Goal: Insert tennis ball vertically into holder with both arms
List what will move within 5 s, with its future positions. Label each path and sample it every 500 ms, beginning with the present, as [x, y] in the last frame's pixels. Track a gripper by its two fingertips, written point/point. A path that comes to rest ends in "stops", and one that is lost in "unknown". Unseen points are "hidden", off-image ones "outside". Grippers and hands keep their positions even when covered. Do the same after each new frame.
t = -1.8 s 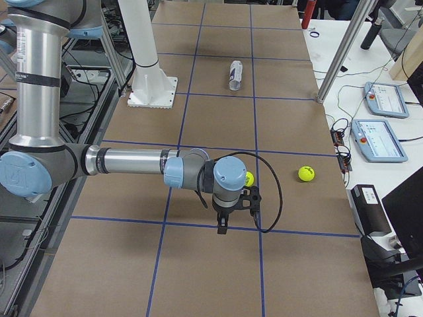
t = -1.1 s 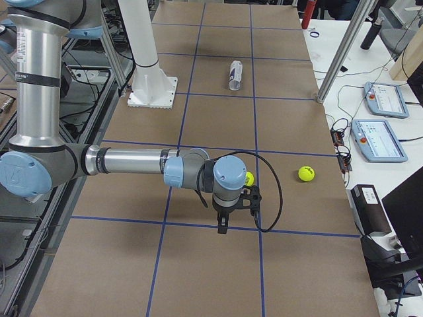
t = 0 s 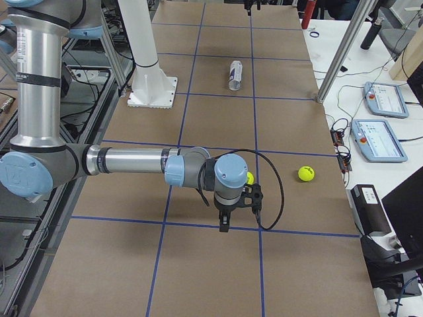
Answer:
robot's left gripper: [258, 10]/[249, 15] [250, 39]/[238, 41] [248, 58]/[234, 59] [247, 71]/[232, 72] [246, 76]/[232, 76] [244, 79]/[229, 80] [242, 81]/[228, 82] [241, 83]/[227, 84] stops

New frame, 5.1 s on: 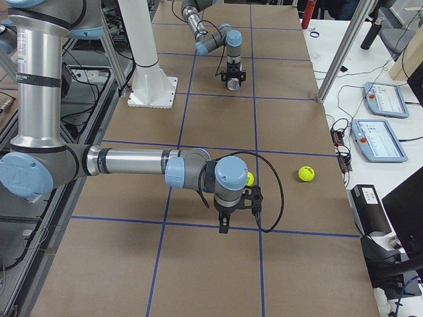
clear tennis ball can: [234, 75] [239, 70] [243, 65] [249, 62] [254, 59] [253, 63] [251, 69] [250, 73] [249, 74] stops
robot's left gripper: [239, 86]/[226, 86] [239, 86]/[228, 86] [248, 75]/[235, 78] [260, 59]/[248, 65] [264, 45]/[253, 50] [263, 48]/[253, 52] [258, 54]/[249, 57] [258, 57]/[248, 60] [257, 60]/[248, 64] stops
robot's right gripper: [224, 203]/[223, 227] [224, 203]/[223, 227] [225, 201]/[225, 225] [228, 199]/[228, 224] [230, 198]/[230, 222] stops

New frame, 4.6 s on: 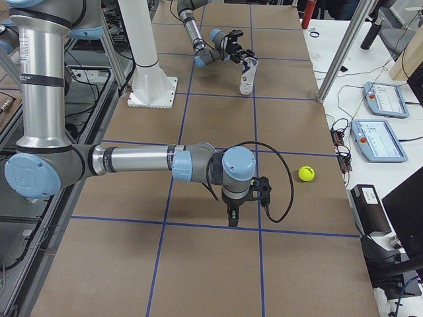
robot's left gripper: [256, 61]/[247, 65] [255, 61]/[245, 65] [255, 60]/[244, 64] [257, 47]/[245, 51] [250, 35]/[239, 40] [242, 43]/[232, 46] [241, 49]/[231, 53] stops
robot's right gripper: [232, 197]/[232, 221] [232, 197]/[232, 221] [232, 197]/[232, 221] [232, 197]/[232, 221] [235, 194]/[236, 218] [236, 189]/[236, 212] [236, 172]/[236, 192] [235, 168]/[237, 186] [239, 165]/[242, 182] [240, 168]/[244, 185] [243, 171]/[248, 187]

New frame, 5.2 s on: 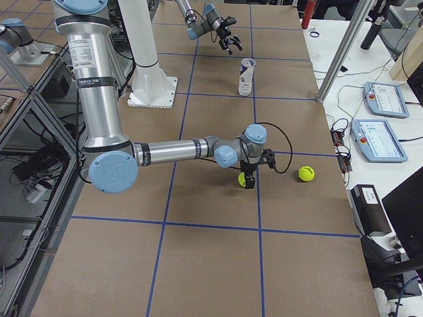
yellow tennis ball: [246, 179] [247, 178] [253, 166] [264, 148] [269, 133] [272, 120] [271, 113] [270, 110] [270, 107] stops
robot's left gripper: [241, 50]/[231, 54] [241, 50]/[231, 54] [241, 51]/[232, 55] [244, 57]/[234, 61] [242, 67]/[232, 71] [241, 73]/[230, 78] [243, 77]/[232, 82] [246, 76]/[235, 80] [247, 76]/[236, 81] [248, 77]/[238, 82] [250, 77]/[239, 82]
robot's right gripper: [243, 172]/[247, 188] [242, 173]/[247, 188] [248, 167]/[252, 179] [261, 144]/[264, 155] [267, 125]/[270, 137] [269, 115]/[271, 127] [269, 108]/[270, 120] [268, 105]/[270, 116] stops

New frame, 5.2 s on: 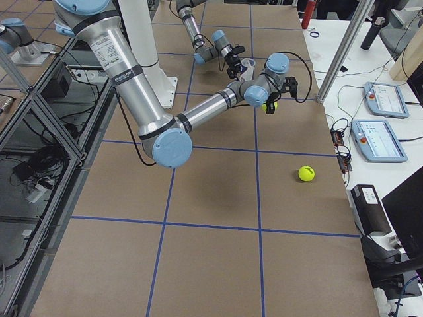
yellow tennis ball: [269, 105] [270, 100] [267, 89] [264, 78] [262, 69] [260, 62] [258, 58] [256, 53] [254, 54] [252, 57] [250, 61]
robot's right gripper: [267, 101]/[268, 112] [268, 96]/[269, 108] [266, 87]/[267, 98] [261, 73]/[262, 85] [259, 65]/[260, 77] [258, 58]/[259, 69] [256, 52]/[257, 63] [255, 49]/[256, 60] [254, 50]/[255, 61] [252, 52]/[253, 62] [252, 48]/[253, 63]

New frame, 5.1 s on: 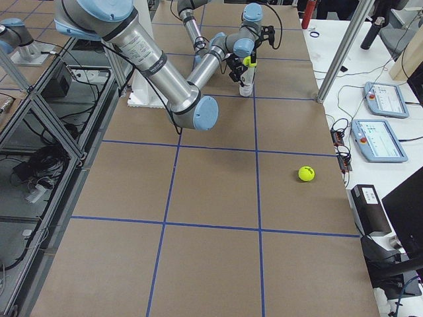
yellow tennis ball: [250, 61] [250, 61] [250, 62] [250, 64] [249, 73] [248, 80] stops
robot's right gripper: [252, 48]/[253, 63] [252, 48]/[253, 62] [254, 52]/[254, 58] [254, 57]/[254, 57] [252, 60]/[252, 60] [267, 62]/[267, 62] [298, 101]/[298, 101] [303, 121]/[307, 132] [305, 139]/[312, 153] [306, 156]/[314, 170] [305, 162]/[313, 176]

